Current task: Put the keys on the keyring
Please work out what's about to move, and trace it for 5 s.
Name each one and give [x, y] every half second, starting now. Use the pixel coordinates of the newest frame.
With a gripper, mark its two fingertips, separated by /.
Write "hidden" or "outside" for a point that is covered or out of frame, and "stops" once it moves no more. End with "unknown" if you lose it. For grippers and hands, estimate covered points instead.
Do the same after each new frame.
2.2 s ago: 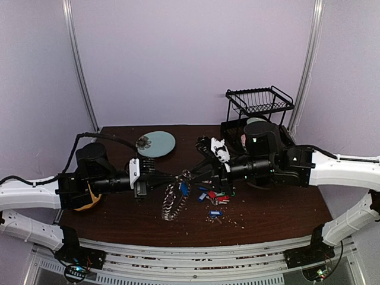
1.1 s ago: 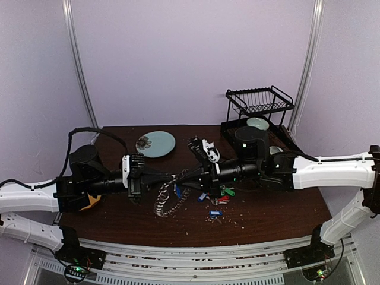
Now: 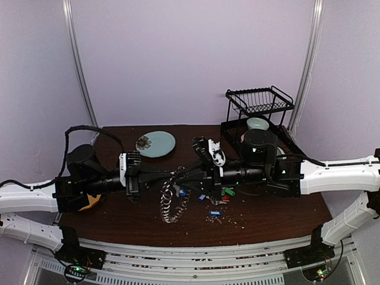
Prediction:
large metal keyring disc: [175, 195] [174, 195] [181, 197] [189, 199] [193, 201] [188, 204] [186, 201] [186, 205] [180, 204] [179, 203] [177, 206]
key with blue tag: [180, 191] [179, 189] [187, 191] [196, 193] [201, 196] [194, 201] [191, 198] [187, 198] [185, 198] [184, 195] [181, 199]
left gripper: [173, 173]/[173, 176] [172, 173]/[172, 176] [174, 172]/[174, 178] [175, 171]/[176, 180] [177, 172]/[178, 183] [181, 180]/[183, 190] [185, 181]/[185, 186] [184, 181]/[184, 184] [181, 183]/[181, 186] [178, 182]/[178, 185] [176, 183]/[176, 186]
right gripper: [175, 176]/[176, 181] [173, 176]/[175, 180] [182, 178]/[184, 182] [192, 180]/[193, 184] [197, 183]/[199, 186] [191, 186]/[192, 189] [187, 185]/[189, 188] [187, 184]/[189, 187] [191, 183]/[191, 188] [184, 183]/[184, 187] [185, 178]/[184, 184]

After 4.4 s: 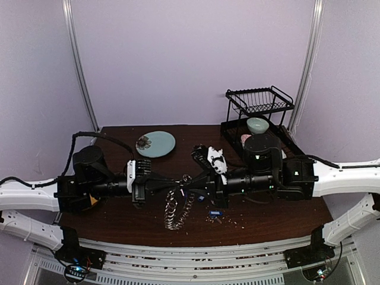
large metal keyring disc: [179, 202] [177, 205] [176, 208] [176, 208] [182, 209] [191, 209] [191, 207] [188, 212] [191, 211] [186, 204] [182, 200]
key with blue tag: [184, 194] [181, 198] [178, 202] [178, 202] [185, 202] [195, 203] [198, 203] [194, 207] [193, 204] [187, 198] [182, 195]
left gripper: [179, 182]/[179, 185] [177, 183]/[177, 186] [175, 184]/[175, 187] [175, 184]/[175, 187] [178, 185]/[178, 189] [183, 186]/[183, 192] [188, 188]/[189, 196] [191, 192]/[191, 197] [191, 191]/[191, 195] [184, 185]/[184, 188] [180, 181]/[180, 184]
right gripper: [183, 184]/[184, 188] [185, 179]/[184, 185] [186, 174]/[185, 182] [178, 181]/[179, 187] [182, 186]/[183, 190] [191, 188]/[193, 192] [196, 190]/[198, 193] [192, 196]/[194, 199] [192, 193]/[194, 196] [188, 188]/[186, 198] [181, 186]/[182, 191]

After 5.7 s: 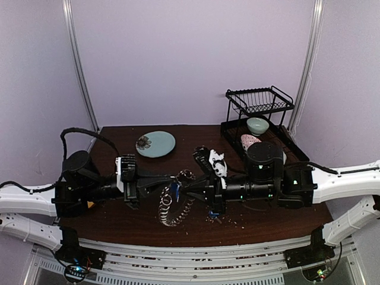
large metal keyring disc: [177, 198] [176, 197] [176, 197] [175, 197] [175, 198] [172, 198] [172, 197] [172, 195] [192, 193] [191, 200] [191, 203]
key with blue tag: [176, 190] [175, 189] [175, 190] [176, 189] [177, 188] [178, 193] [177, 190] [176, 188] [199, 182] [200, 189] [198, 190]
left gripper: [175, 177]/[175, 180] [175, 175]/[175, 178] [175, 175]/[175, 178] [175, 175]/[175, 178] [175, 175]/[175, 178] [174, 176]/[174, 179] [173, 175]/[173, 178] [172, 175]/[172, 178] [172, 171]/[174, 184] [180, 171]/[181, 186] [183, 170]/[184, 182]
right gripper: [180, 188]/[181, 192] [180, 185]/[181, 189] [179, 185]/[179, 188] [180, 184]/[181, 189] [182, 183]/[183, 189] [177, 179]/[178, 183] [175, 177]/[176, 181] [174, 176]/[175, 179] [192, 170]/[193, 173] [192, 174]/[194, 177] [189, 172]/[192, 178]

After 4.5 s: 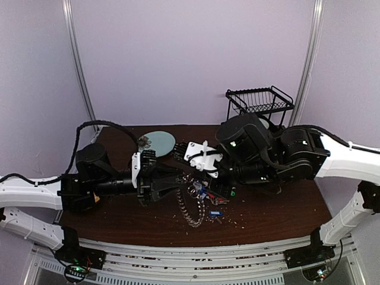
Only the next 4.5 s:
large metal keyring disc: [191, 200] [191, 203] [188, 211] [178, 235] [178, 234] [181, 232] [186, 224] stops
key with blue tag: [200, 189] [198, 190] [191, 199] [169, 238] [170, 238] [172, 236] [179, 230] stops
left gripper: [181, 171]/[181, 186] [183, 170]/[184, 181] [184, 169]/[185, 177] [176, 170]/[179, 178] [152, 183]/[161, 189] [156, 216]/[161, 219] [156, 212]/[162, 216] [154, 202]/[159, 208] [126, 171]/[125, 183] [100, 164]/[104, 179]
right gripper: [192, 174]/[194, 177] [189, 171]/[192, 178] [188, 171]/[193, 180] [198, 183]/[205, 191] [192, 213]/[201, 224] [190, 217]/[197, 225] [191, 205]/[199, 214] [209, 192]/[217, 202] [273, 159]/[275, 170] [296, 160]/[291, 172]

